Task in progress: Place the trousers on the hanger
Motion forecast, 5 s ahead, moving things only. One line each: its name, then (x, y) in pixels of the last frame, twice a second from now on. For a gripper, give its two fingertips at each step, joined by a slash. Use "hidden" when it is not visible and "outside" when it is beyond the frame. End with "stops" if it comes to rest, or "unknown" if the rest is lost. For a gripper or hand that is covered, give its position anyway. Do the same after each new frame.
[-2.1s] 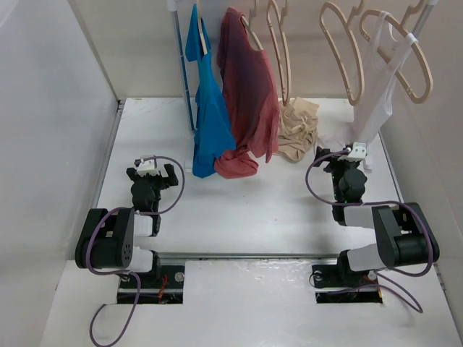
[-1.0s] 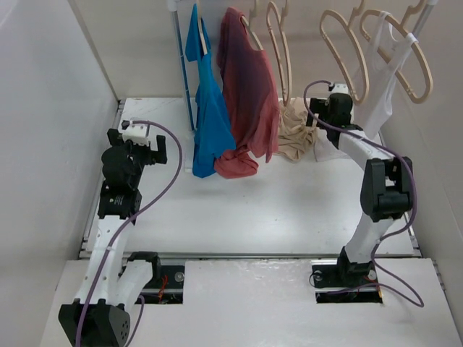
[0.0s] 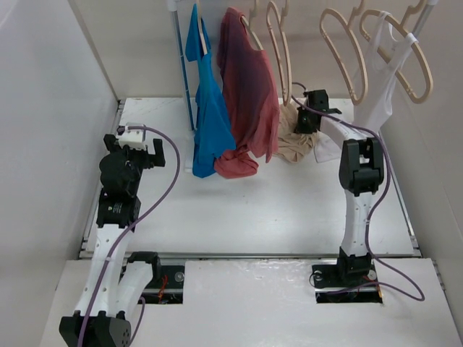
beige trousers: (296, 132) (286, 171) (271, 187) (248, 172) (244, 191) (241, 199) (241, 199) (240, 199) (233, 200) (218, 191) (209, 174)
robot's left gripper: (129, 138)/(160, 141) (139, 140)/(160, 143) (145, 141)/(165, 144) (147, 141)/(167, 144) (156, 145)/(174, 150) (188, 175)/(202, 194) (224, 196)/(226, 219) (210, 205)/(210, 207) (201, 204)/(202, 206) (156, 177)/(158, 179) (169, 136)/(172, 140)
robot's right gripper: (297, 133)/(298, 133) (282, 177)/(284, 178) (245, 150)/(247, 149) (243, 88)/(245, 87) (204, 156)/(229, 145) (250, 174)/(265, 171) (248, 196)/(268, 191) (231, 172)/(249, 167) (229, 176)/(230, 176) (270, 164)/(270, 164) (292, 165)/(292, 165)

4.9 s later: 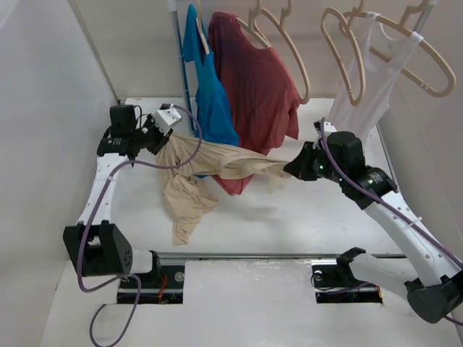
beige trousers: (205, 172) (232, 184) (243, 189) (244, 188) (241, 187) (239, 189) (238, 190) (234, 190) (230, 186) (238, 181) (238, 176)
robot's left gripper: (166, 135)/(169, 139) (181, 158)/(182, 161) (189, 203)/(193, 227) (192, 205)/(193, 208) (140, 133)/(143, 135) (149, 155)/(151, 158) (153, 164)/(155, 167) (151, 165)/(154, 167) (138, 160)/(141, 162) (146, 148)/(149, 149) (143, 129)/(167, 136)
robot's right gripper: (287, 167)/(287, 167) (317, 166)/(317, 166) (329, 163)/(329, 163) (335, 162)/(335, 162) (324, 179)/(324, 179) (331, 173)/(350, 187) (303, 195)/(323, 208) (288, 207)/(292, 210) (307, 167)/(307, 167) (324, 159)/(324, 159) (302, 152)/(321, 162)

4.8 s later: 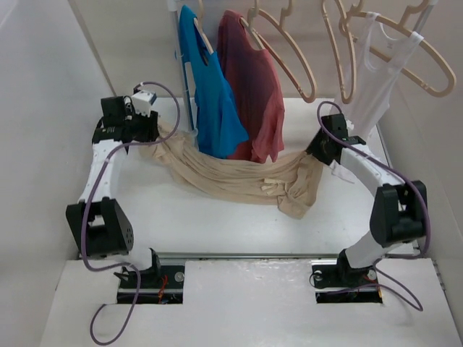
beige trousers: (239, 176) (235, 176) (234, 175) (232, 174) (226, 171) (227, 171) (241, 179) (236, 175) (230, 165) (230, 166) (230, 173)
robot's left gripper: (148, 130)/(158, 133) (135, 137)/(160, 149) (169, 180)/(179, 197) (181, 182)/(184, 189) (159, 177)/(160, 179) (162, 200)/(164, 208) (175, 183)/(183, 199) (182, 184)/(183, 186) (135, 138)/(136, 139) (152, 170)/(162, 194) (131, 195)/(142, 213)
robot's right gripper: (310, 152)/(320, 158) (304, 173)/(324, 183) (293, 206)/(314, 216) (302, 204)/(302, 204) (332, 154)/(332, 154) (344, 164)/(344, 164) (352, 165)/(352, 165) (350, 169)/(350, 169) (354, 153)/(355, 153) (357, 151)/(357, 151) (358, 148)/(358, 149)

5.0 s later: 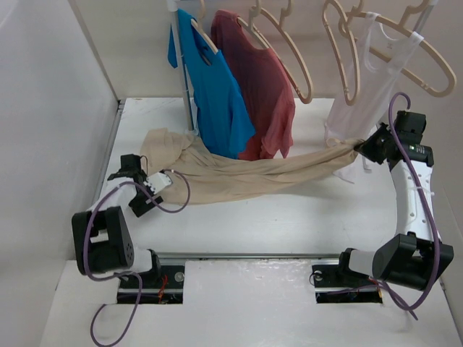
beige trousers: (230, 173) (228, 173) (221, 166) (229, 176) (237, 186) (237, 188) (232, 191) (231, 192) (234, 193) stops
robot's left gripper: (129, 194)/(140, 212) (136, 187)/(137, 189) (107, 141)/(109, 142) (87, 136)/(89, 137) (106, 210)/(108, 212) (104, 210)/(106, 211) (109, 212)/(122, 226) (108, 190)/(122, 196) (108, 179)/(122, 184) (99, 110)/(125, 125) (154, 143)/(170, 165)
robot's right gripper: (358, 148)/(358, 149) (356, 151)/(356, 151) (360, 142)/(360, 142) (371, 138)/(372, 138) (349, 209)/(349, 209) (365, 206)/(365, 206) (387, 192)/(387, 192) (382, 193)/(382, 193) (379, 191)/(384, 217) (350, 159)/(368, 178) (335, 159)/(354, 172)

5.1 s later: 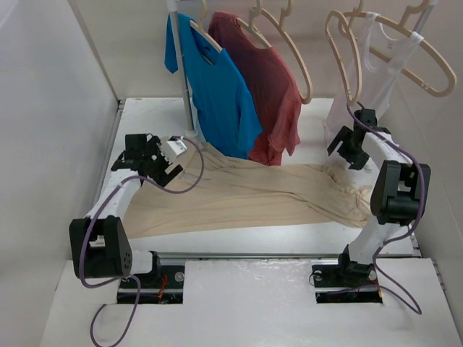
beige trousers: (235, 194) (235, 194) (235, 194) (235, 193) (235, 193) (235, 193) (237, 192) (240, 188) (239, 183) (238, 187) (237, 189)
robot's left gripper: (156, 157)/(171, 176) (173, 148)/(188, 165) (183, 168)/(185, 169) (166, 153)/(175, 161) (170, 155)/(183, 168) (177, 154)/(182, 159) (175, 157)/(176, 158) (123, 134)/(125, 134) (111, 123)/(114, 125) (110, 188)/(121, 195) (133, 161)/(145, 168)
robot's right gripper: (331, 155)/(350, 167) (328, 157)/(347, 169) (333, 162)/(343, 168) (338, 164)/(338, 164) (339, 156)/(339, 156) (338, 156)/(338, 156) (339, 155)/(339, 155) (361, 139)/(361, 139) (372, 133)/(372, 133) (373, 132)/(373, 132) (369, 135)/(369, 135)

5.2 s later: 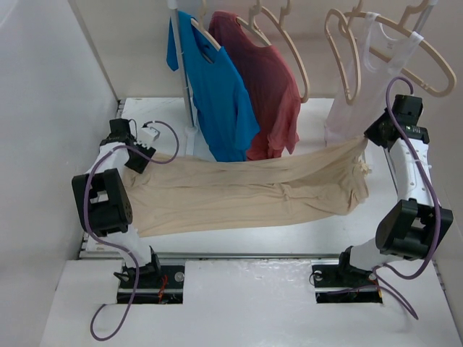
beige trousers: (237, 189) (237, 189) (237, 189) (236, 191) (235, 193) (233, 195) (232, 185) (233, 197) stops
robot's left gripper: (132, 162)/(143, 169) (133, 166)/(143, 172) (136, 169)/(138, 170) (109, 132)/(110, 133) (81, 145)/(83, 145) (81, 177)/(83, 177) (73, 148)/(75, 149) (87, 216)/(89, 216) (78, 209)/(80, 209) (86, 231)/(101, 235) (80, 216)/(98, 221)
robot's right gripper: (369, 135)/(369, 135) (368, 135)/(368, 135) (368, 135)/(368, 135) (368, 130)/(368, 130) (383, 122)/(383, 122) (382, 138)/(382, 138) (384, 124)/(384, 124) (381, 185)/(381, 185) (388, 179)/(388, 179) (372, 189)/(376, 206) (356, 182)/(368, 202)

